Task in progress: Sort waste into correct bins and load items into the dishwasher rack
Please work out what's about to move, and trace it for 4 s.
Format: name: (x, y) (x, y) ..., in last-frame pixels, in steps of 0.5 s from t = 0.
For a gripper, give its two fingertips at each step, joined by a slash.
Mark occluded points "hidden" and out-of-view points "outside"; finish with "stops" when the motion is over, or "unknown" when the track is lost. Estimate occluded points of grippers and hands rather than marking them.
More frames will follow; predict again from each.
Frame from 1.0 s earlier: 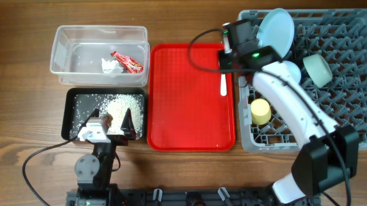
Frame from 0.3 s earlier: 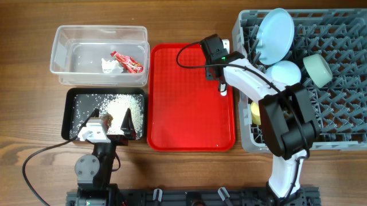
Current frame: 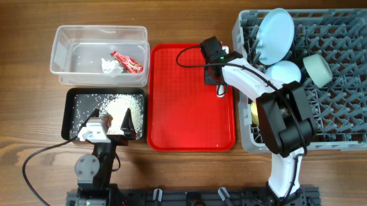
white plastic utensil: (223, 70) (241, 67) (251, 66) stops
robot's right gripper: (216, 77)/(222, 77) (229, 50)/(230, 50) (245, 58)/(259, 57) (233, 70)/(265, 60) (272, 84)/(316, 73) (275, 93)/(310, 94) (272, 101)/(304, 103) stops

